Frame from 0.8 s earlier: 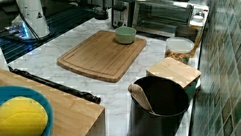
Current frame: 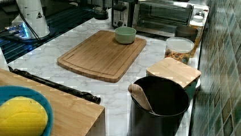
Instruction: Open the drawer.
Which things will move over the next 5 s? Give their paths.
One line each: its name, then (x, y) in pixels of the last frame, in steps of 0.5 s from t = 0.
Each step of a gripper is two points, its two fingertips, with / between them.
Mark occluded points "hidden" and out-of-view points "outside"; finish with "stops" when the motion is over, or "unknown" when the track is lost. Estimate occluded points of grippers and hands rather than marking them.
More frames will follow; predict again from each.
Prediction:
wooden drawer with black handle: (53, 87) (53, 87) (53, 87) (53, 87) (53, 87) (53, 87) (53, 87) (54, 87) (56, 86) (58, 85) (63, 82)
black robot gripper: outside outside outside (41, 67)/(70, 58) (48, 72)/(74, 63) (57, 78)/(78, 69) (57, 83)/(80, 75) (56, 87)/(81, 80) (57, 89)/(82, 83) (58, 90)/(83, 86) (67, 83)/(90, 79)

